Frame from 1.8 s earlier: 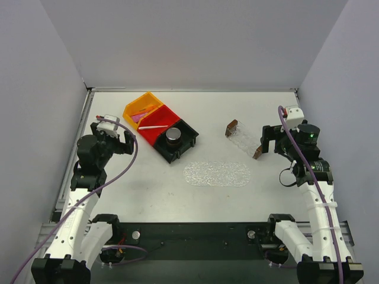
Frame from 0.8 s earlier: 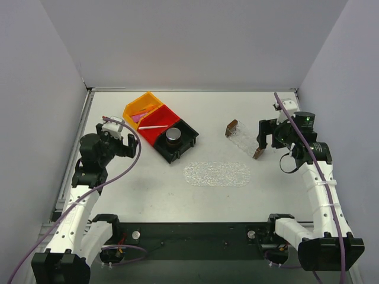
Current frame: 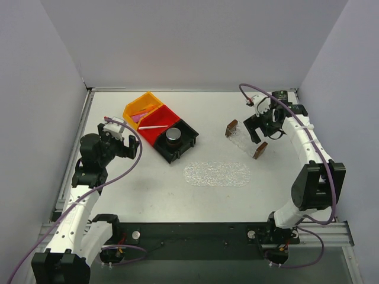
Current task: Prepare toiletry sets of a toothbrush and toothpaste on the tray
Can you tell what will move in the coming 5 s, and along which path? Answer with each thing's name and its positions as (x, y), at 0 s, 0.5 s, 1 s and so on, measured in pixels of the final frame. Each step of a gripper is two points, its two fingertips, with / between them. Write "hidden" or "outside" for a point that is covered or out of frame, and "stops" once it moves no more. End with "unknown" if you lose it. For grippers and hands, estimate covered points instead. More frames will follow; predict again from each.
clear holder with brown wooden ends: (244, 140) (244, 140) (244, 140) (244, 140) (245, 142) (243, 149) (234, 166) (229, 169) stops
robot's right gripper: (252, 141)/(270, 129) (248, 145)/(261, 132) (245, 147)/(257, 134) (244, 147)/(253, 136) (245, 149)/(253, 139) (244, 155)/(251, 142) (237, 175)/(238, 160) (234, 178)/(232, 162) stops

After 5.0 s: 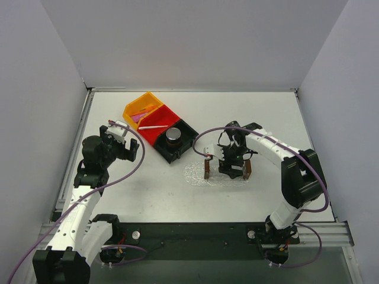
robot's left gripper: (120, 135)/(138, 144) (120, 136)/(138, 144) (120, 136)/(138, 144) (120, 136)/(138, 145) (120, 136)/(138, 145) (120, 136)/(138, 145) (120, 136)/(138, 145) (120, 136)/(138, 145) (120, 136)/(138, 145) (123, 126)/(141, 135) (140, 121)/(155, 131)
robot's right gripper: (231, 178)/(229, 163) (231, 178)/(229, 163) (231, 177)/(229, 161) (232, 176)/(230, 158) (233, 176)/(231, 160) (233, 178)/(231, 162) (234, 179)/(231, 162) (233, 179)/(231, 159) (232, 172)/(232, 151) (229, 168)/(236, 146) (234, 166)/(249, 147)

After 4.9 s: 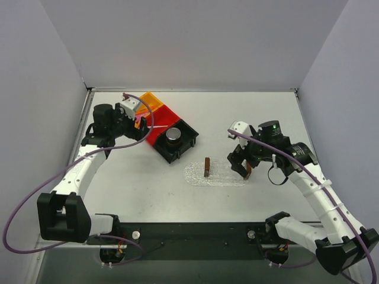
glass cup with brown band: (173, 137) (173, 137) (173, 137) (173, 137) (173, 136) (172, 130) (172, 123) (175, 114) (178, 114) (180, 115) (181, 114)
robot's left gripper: (134, 120)/(150, 130) (162, 124)/(176, 135) (167, 127)/(180, 137) (169, 130)/(180, 139) (168, 131)/(179, 139) (167, 123)/(179, 131) (162, 111)/(174, 118) (163, 103)/(175, 109) (165, 104)/(177, 109) (169, 105)/(179, 110) (169, 105)/(179, 111)
robot's right gripper: (232, 168)/(245, 148) (240, 159)/(259, 144) (242, 162)/(260, 147) (242, 164)/(260, 150) (243, 165)/(262, 150) (242, 157)/(261, 144) (228, 146)/(245, 135) (207, 127)/(216, 123) (193, 120)/(198, 117) (189, 114)/(190, 114) (187, 112)/(187, 114)

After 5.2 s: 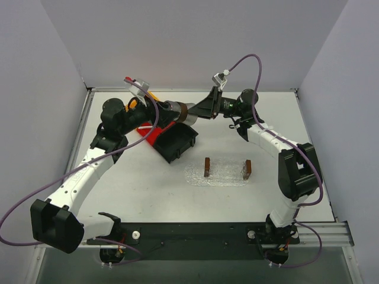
glass cup with brown band: (182, 113) (186, 114) (187, 119) (188, 124) (190, 129) (190, 139) (190, 150) (189, 158) (190, 161) hidden hidden
robot's left gripper: (169, 105)/(179, 112) (173, 108)/(181, 117) (175, 114)/(182, 124) (176, 119)/(183, 130) (171, 115)/(180, 127) (145, 111)/(158, 121) (122, 118)/(138, 125) (118, 124)/(134, 130) (117, 126)/(133, 132) stops
robot's right gripper: (188, 112)/(187, 113) (187, 115)/(187, 116) (189, 120)/(189, 120) (190, 125)/(190, 125) (191, 129)/(192, 129) (197, 139)/(198, 138) (191, 153)/(192, 151) (188, 163)/(188, 161) (190, 166)/(191, 164) (190, 171)/(191, 169) (190, 172)/(191, 170)

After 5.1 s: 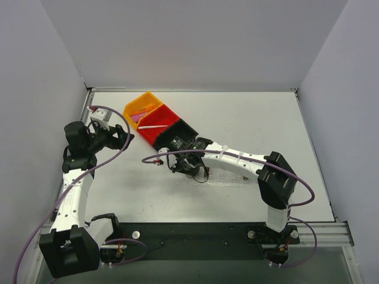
robot's left gripper: (118, 129)/(133, 135) (118, 129)/(133, 135) (118, 129)/(134, 135) (119, 129)/(134, 135) (119, 129)/(134, 135) (119, 129)/(134, 135) (119, 129)/(134, 135) (119, 129)/(134, 135) (119, 130)/(134, 135) (116, 129)/(131, 135) (111, 112)/(127, 118)
robot's right gripper: (190, 173)/(191, 171) (191, 173)/(192, 171) (191, 173)/(192, 171) (192, 173)/(192, 171) (192, 175)/(192, 173) (191, 176)/(192, 173) (192, 176)/(193, 170) (193, 175)/(195, 165) (192, 170)/(195, 159) (195, 158)/(201, 145) (211, 147)/(220, 134)

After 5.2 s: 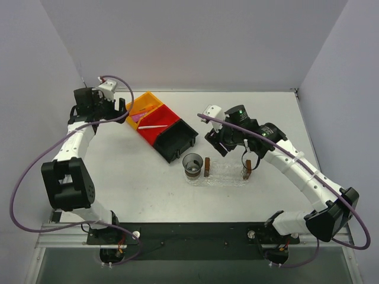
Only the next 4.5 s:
pink and orange toothpaste tube: (142, 114) (142, 114) (142, 114) (142, 114) (142, 114) (142, 114) (142, 114) (142, 114) (143, 112) (141, 104)
robot's left gripper: (113, 108)/(129, 114) (124, 104)/(137, 110) (131, 107)/(141, 113) (132, 106)/(141, 112) (133, 108)/(141, 114) (134, 110)/(140, 115) (136, 113)/(139, 116) (136, 114)/(138, 116) (136, 113)/(137, 115) (135, 106)/(136, 108)
robot's right gripper: (215, 147)/(225, 135) (223, 149)/(233, 138) (224, 150)/(233, 139) (223, 151)/(232, 140) (222, 152)/(231, 142) (222, 154)/(231, 143) stops

